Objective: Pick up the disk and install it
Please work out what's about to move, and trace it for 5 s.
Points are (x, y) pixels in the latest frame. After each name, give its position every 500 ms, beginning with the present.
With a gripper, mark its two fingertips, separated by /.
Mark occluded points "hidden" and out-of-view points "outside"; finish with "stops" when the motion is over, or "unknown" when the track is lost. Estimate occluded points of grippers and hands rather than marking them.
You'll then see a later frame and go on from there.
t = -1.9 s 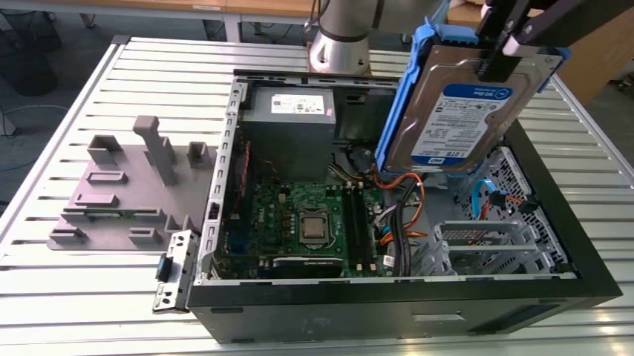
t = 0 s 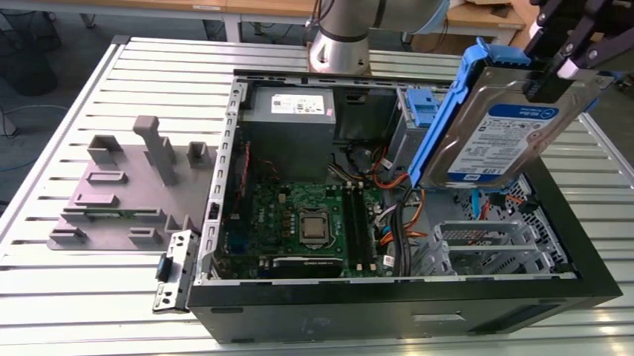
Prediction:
hard disk in blue caddy: (500, 122) (508, 128) (512, 135) (515, 140) (523, 145) (532, 150) (540, 154) (545, 157) (549, 160) (554, 164) (555, 165)
black two-finger gripper: (540, 102)/(532, 88) (547, 110)/(539, 96) (554, 117)/(546, 104) (559, 124)/(551, 110) (568, 129)/(559, 115) (577, 134)/(567, 120) (585, 139)/(576, 126) (590, 143)/(580, 130) (595, 147)/(585, 134) (600, 151)/(590, 138) (601, 154)/(591, 140)

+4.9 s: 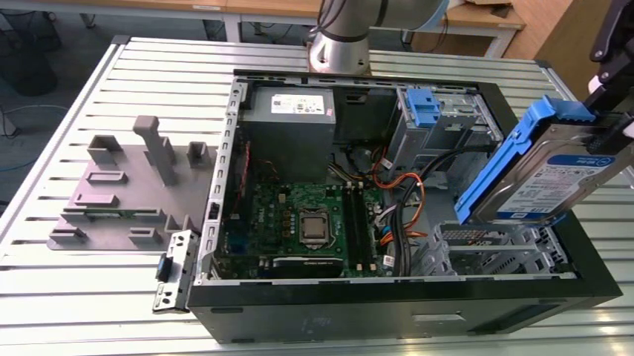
hard disk in blue caddy: (555, 165) (554, 167) (552, 169) (550, 171) (544, 174) (539, 177) (536, 181) (536, 182) (534, 183) stops
black two-finger gripper: (601, 153)/(591, 139) (599, 155)/(589, 142) (596, 158)/(586, 145) (591, 162)/(582, 148) (585, 166)/(576, 152) (580, 170)/(571, 156) (576, 173)/(567, 159) (576, 174)/(567, 160) (574, 176)/(565, 162) (571, 178)/(562, 164) (570, 179)/(561, 165)

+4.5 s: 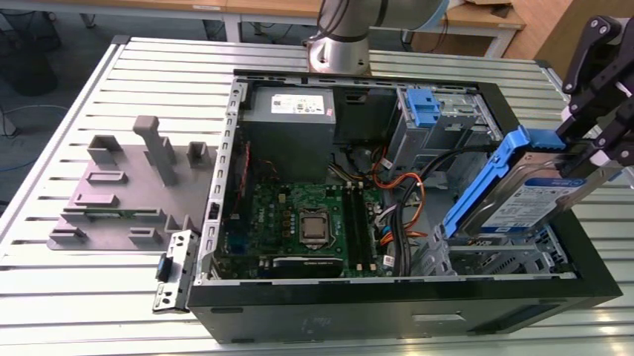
hard disk in blue caddy: (532, 184) (531, 185) (530, 186) (530, 186) (527, 188) (524, 192) (520, 195) (517, 198) (516, 199) stops
black two-finger gripper: (571, 178)/(562, 164) (570, 179)/(561, 165) (568, 180)/(559, 166) (567, 180)/(558, 167) (564, 183)/(556, 169) (559, 187)/(550, 174) (553, 192)/(545, 179) (550, 195)/(542, 182) (548, 196)/(540, 183) stops

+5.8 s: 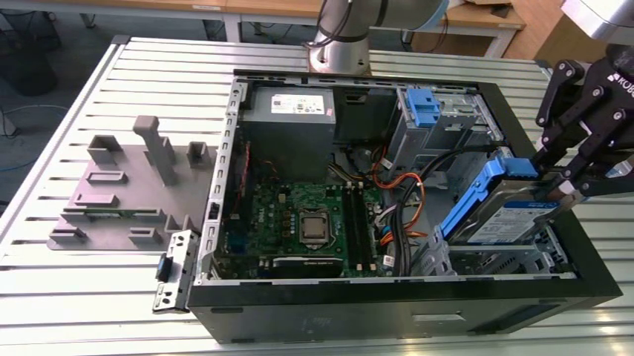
hard disk in blue caddy: (512, 204) (508, 208) (504, 212) (500, 217) (499, 218) (499, 218) (498, 219) (496, 220) (494, 223) (492, 226) (489, 229)
black two-finger gripper: (543, 202)/(535, 189) (536, 207)/(529, 194) (531, 212)/(524, 199) (526, 217)/(519, 205) (524, 219)/(517, 207) (524, 219)/(517, 207) (522, 220)/(515, 209) (519, 223)/(513, 211) (516, 226)/(510, 214) (513, 229)/(507, 217) (508, 232)/(502, 221)

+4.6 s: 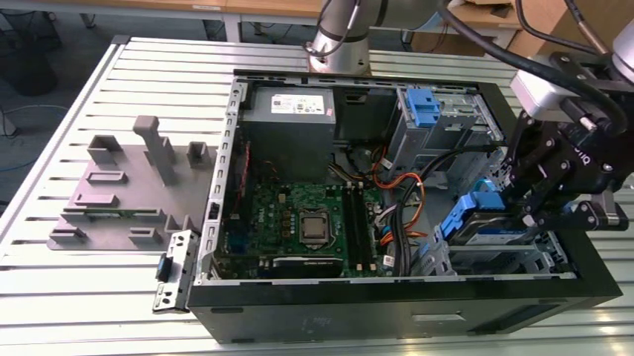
hard disk in blue caddy: (491, 226) (488, 230) (486, 232) (485, 232) (481, 237) (476, 242) (471, 247) stops
black two-finger gripper: (512, 229)/(506, 218) (507, 233)/(501, 222) (504, 235)/(499, 224) (503, 236)/(497, 224) (503, 236)/(494, 220) (502, 236)/(491, 215) (501, 236)/(488, 211) stops

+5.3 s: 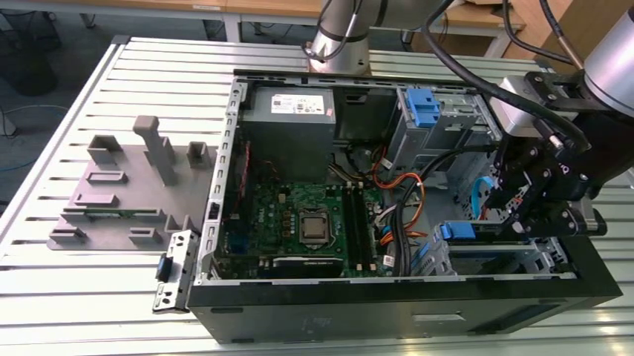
black two-finger gripper: (499, 234)/(485, 208) (501, 233)/(487, 206) (502, 231)/(489, 205) (504, 227)/(490, 203) (506, 225)/(491, 201) (508, 223)/(492, 200) (511, 221)/(493, 198) stops

